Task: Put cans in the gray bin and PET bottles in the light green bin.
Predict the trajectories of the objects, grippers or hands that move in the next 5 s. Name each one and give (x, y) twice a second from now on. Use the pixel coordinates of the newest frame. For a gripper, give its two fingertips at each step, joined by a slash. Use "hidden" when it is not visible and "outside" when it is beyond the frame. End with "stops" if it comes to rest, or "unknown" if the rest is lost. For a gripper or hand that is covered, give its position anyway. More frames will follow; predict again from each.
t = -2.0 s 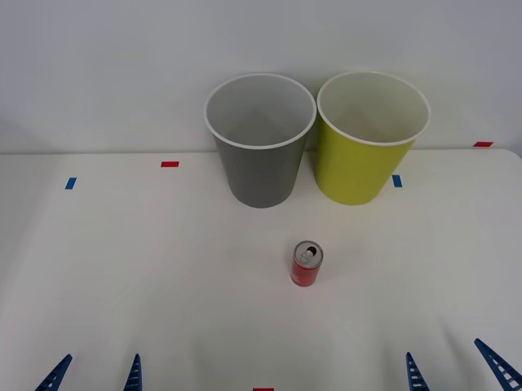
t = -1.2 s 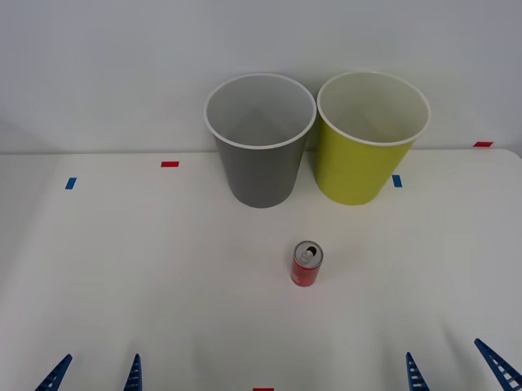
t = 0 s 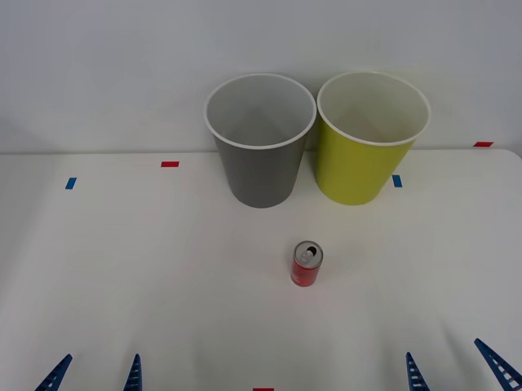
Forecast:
red soda can: (307, 263) (307, 263) (307, 263) (307, 263) (307, 263) (307, 263) (307, 263) (308, 263) (311, 260) (317, 241) (324, 213)
robot's right gripper: (412, 355)/(475, 342) (404, 358)/(467, 345) (361, 344)/(418, 323) (326, 314)/(379, 291) (299, 285)/(350, 265) (286, 272)/(334, 251) (279, 262)/(326, 240) (293, 252)/(308, 246) (302, 248)/(304, 247) (312, 233)/(315, 232) (321, 213)/(324, 212)

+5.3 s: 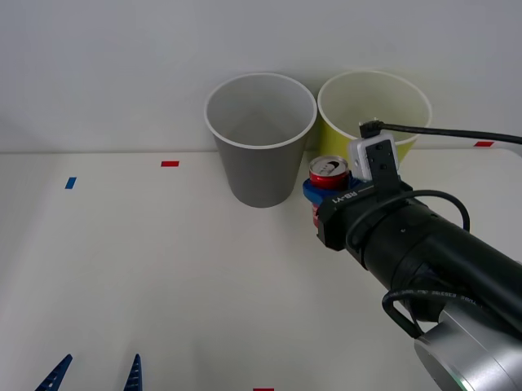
red soda can: (328, 194) (319, 131) (299, 95) (279, 59) (272, 60) (259, 66) (259, 119) (259, 156) hidden hidden hidden
robot's right gripper: (317, 177)/(321, 176) (303, 96)/(307, 94) (283, 47)/(286, 47) (266, 38)/(269, 38) (260, 42)/(263, 41) (245, 49)/(248, 48) (241, 48)/(262, 43) (223, 58)/(279, 43) (288, 102)/(347, 81) (354, 161)/(414, 145) (378, 199)/(439, 196)

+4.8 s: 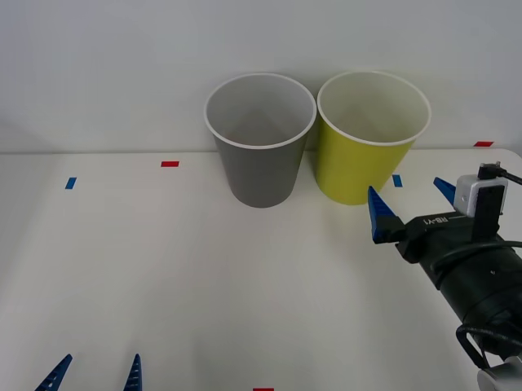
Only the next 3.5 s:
robot's right gripper: (373, 188)/(434, 180) (379, 203)/(440, 199) (377, 221)/(434, 214) (392, 271)/(451, 261) (400, 326)/(461, 317) (407, 356)/(472, 349) stops

